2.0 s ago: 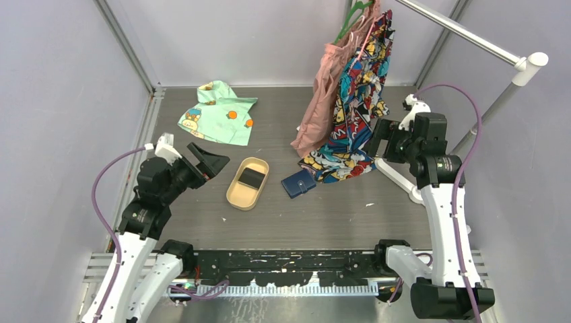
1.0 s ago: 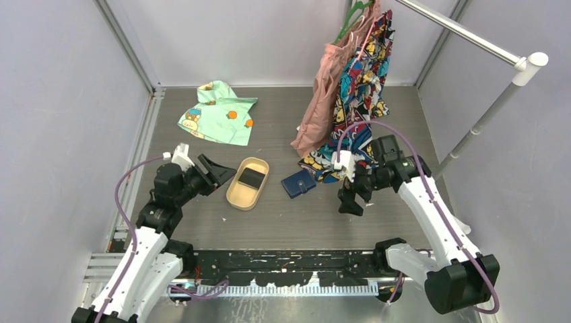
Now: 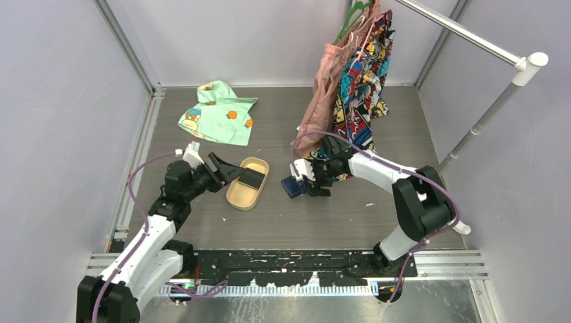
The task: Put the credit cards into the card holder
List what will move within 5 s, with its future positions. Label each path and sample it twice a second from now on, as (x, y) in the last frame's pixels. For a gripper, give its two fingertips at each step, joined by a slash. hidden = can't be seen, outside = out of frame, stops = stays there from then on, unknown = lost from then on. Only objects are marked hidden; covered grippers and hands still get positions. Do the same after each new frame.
blue card holder: (298, 184) (296, 181) (297, 185) (298, 188) (298, 188) (298, 188) (297, 189) (296, 190) (297, 191) (302, 195) (303, 199)
robot's left gripper: (233, 176)/(243, 169) (233, 175)/(243, 169) (238, 176)/(248, 171) (243, 180)/(254, 178) (241, 179)/(252, 176) (240, 178)/(251, 175) (243, 182)/(254, 181) (245, 184)/(256, 183) (245, 184)/(256, 184) (256, 188)/(267, 193) (278, 193)/(291, 208)
robot's right gripper: (311, 195)/(306, 177) (300, 187)/(298, 175) (301, 186)/(300, 183) (304, 196)/(302, 189) (297, 191)/(303, 181) (299, 192)/(303, 187) (298, 191)/(299, 190) (296, 195)/(302, 187) (298, 193)/(299, 192) (306, 191)/(306, 190) (304, 202)/(304, 202)

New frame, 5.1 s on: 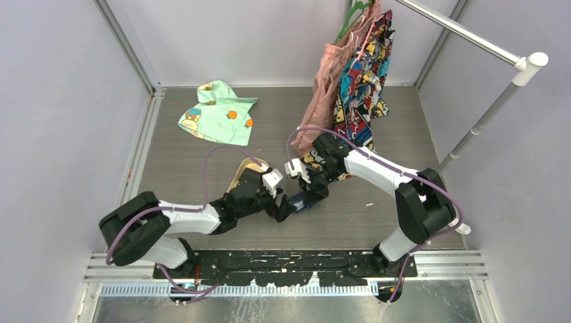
robot's left gripper: (283, 191)/(297, 206) (297, 195)/(299, 197) (290, 183)/(290, 183) (288, 189)/(289, 189) (289, 190)/(290, 190) (290, 190)/(291, 190) (288, 191)/(288, 191) (289, 193)/(291, 193) (290, 193)/(299, 195) (293, 200)/(302, 202) (293, 195)/(294, 195)
robot's right gripper: (304, 203)/(303, 202) (308, 201)/(308, 201) (322, 217)/(320, 215) (327, 218)/(321, 206) (313, 212)/(312, 210) (312, 210)/(312, 207) (301, 193)/(300, 183) (310, 213)/(306, 201) (311, 215)/(307, 205) (308, 211)/(305, 198) (317, 219)/(312, 209)

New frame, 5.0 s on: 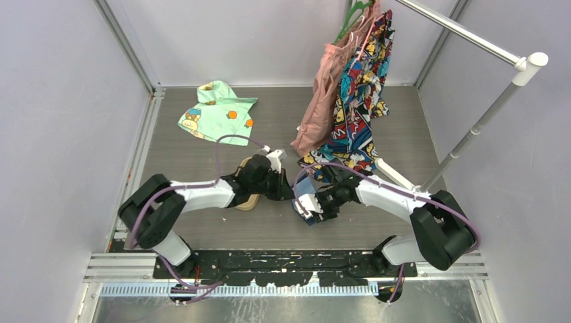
blue card holder: (309, 200) (302, 195) (301, 195) (302, 195) (304, 196) (303, 193) (299, 190) stops
robot's left gripper: (293, 195)/(294, 195) (285, 192)/(286, 192) (285, 187)/(286, 187) (285, 188)/(285, 188) (288, 191)/(288, 191) (285, 191)/(287, 190) (280, 183)/(291, 184) (242, 173)/(262, 175) (216, 188)/(237, 183) (218, 201)/(233, 194) (222, 204)/(234, 198)
robot's right gripper: (316, 219)/(312, 209) (312, 203)/(309, 194) (290, 192)/(291, 188) (299, 198)/(300, 194) (303, 197)/(304, 193) (304, 192)/(306, 186) (294, 184)/(298, 176) (278, 178)/(286, 166) (249, 173)/(259, 162) (248, 188)/(258, 174) (246, 187)/(252, 173)

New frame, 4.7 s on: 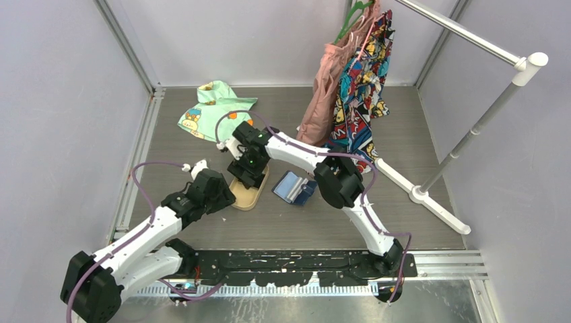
robot's left gripper: (221, 203)/(233, 197) (222, 204)/(234, 198) (223, 202)/(234, 196) (224, 202)/(234, 196) (233, 189)/(244, 181) (244, 189)/(252, 180) (250, 189)/(255, 182) (254, 185)/(257, 182) (256, 183)/(260, 178) (256, 183)/(260, 177) (257, 178)/(261, 172)
robot's right gripper: (247, 188)/(256, 174) (246, 186)/(252, 174) (247, 184)/(255, 175) (247, 186)/(256, 179) (246, 184)/(255, 179) (244, 183)/(254, 179) (243, 181)/(253, 177) (245, 181)/(255, 177) (248, 176)/(257, 171) (244, 172)/(255, 167) (246, 163)/(257, 159)

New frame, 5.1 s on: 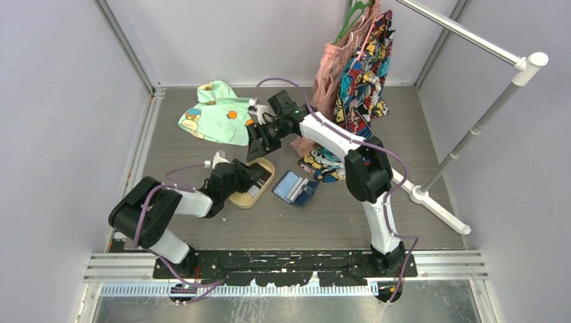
black credit card: (260, 174) (258, 173) (253, 177) (252, 178) (250, 178) (244, 178) (242, 179) (240, 179) (241, 175) (252, 168) (278, 159)
robot's left gripper: (257, 176)/(261, 171) (259, 172)/(261, 170) (251, 179)/(252, 178) (249, 181)/(252, 179) (249, 181)/(252, 178) (248, 181)/(250, 178) (246, 182)/(249, 180) (245, 185)/(245, 184) (240, 181)/(241, 181) (252, 172)/(253, 172) (277, 163)/(277, 163)
robot's right gripper: (247, 161)/(258, 157) (256, 158)/(266, 155) (261, 161)/(271, 158) (262, 166)/(272, 163) (261, 165)/(271, 162) (261, 165)/(271, 162) (261, 165)/(271, 162) (261, 166)/(271, 162) (260, 171)/(268, 166) (277, 173)/(280, 165) (285, 163)/(287, 158)

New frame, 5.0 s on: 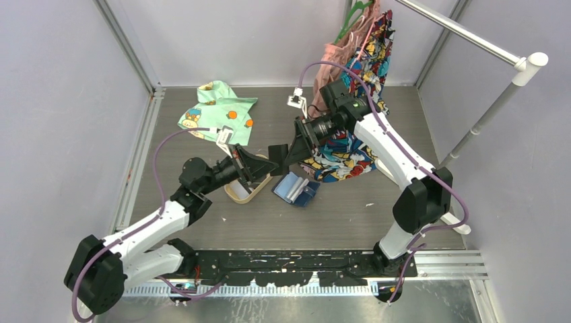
blue card holder: (295, 188) (295, 188) (295, 188) (296, 189) (301, 191) (305, 193) (308, 193) stops
black credit card: (278, 159) (282, 164) (311, 180) (314, 181) (309, 176) (307, 179) (311, 181) (314, 186) (316, 192) (310, 194) (312, 189)
robot's left gripper: (277, 163)/(278, 163) (281, 167)/(281, 167) (272, 177)/(278, 180) (284, 184)/(286, 184) (293, 193)/(295, 194) (301, 198)/(304, 200) (294, 197)/(299, 199) (293, 196)/(296, 197) (293, 195)/(295, 196) stops
robot's right gripper: (285, 163)/(287, 158) (284, 160)/(284, 160) (312, 177)/(312, 177) (317, 177)/(317, 177) (313, 171)/(313, 171) (307, 176)/(307, 176) (315, 178)/(315, 178) (317, 182)/(317, 182) (319, 189)/(319, 189) (313, 190)/(313, 190) (317, 186)/(317, 186)

